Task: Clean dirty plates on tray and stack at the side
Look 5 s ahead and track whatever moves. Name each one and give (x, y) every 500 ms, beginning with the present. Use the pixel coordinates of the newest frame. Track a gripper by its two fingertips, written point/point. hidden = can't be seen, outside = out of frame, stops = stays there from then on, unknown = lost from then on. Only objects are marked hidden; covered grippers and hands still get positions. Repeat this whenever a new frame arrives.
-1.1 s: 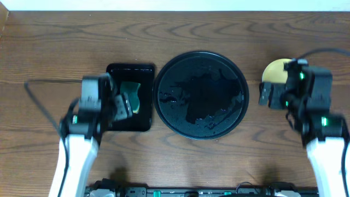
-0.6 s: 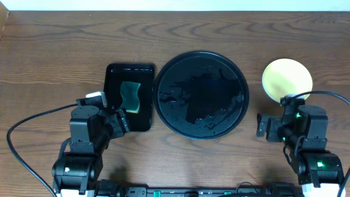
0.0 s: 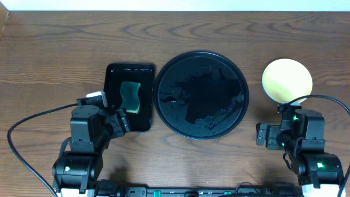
robot's left gripper: (102, 113)/(125, 109) (102, 113)/(125, 109) (102, 113)/(125, 109) (102, 113)/(125, 109) (102, 113)/(125, 109) (100, 107)/(124, 106) (93, 108)/(118, 107) (97, 113)/(121, 112) stops
robot's right gripper: (258, 126)/(287, 127) (267, 109)/(300, 107) (261, 109)/(294, 106) (256, 115)/(287, 112) stops

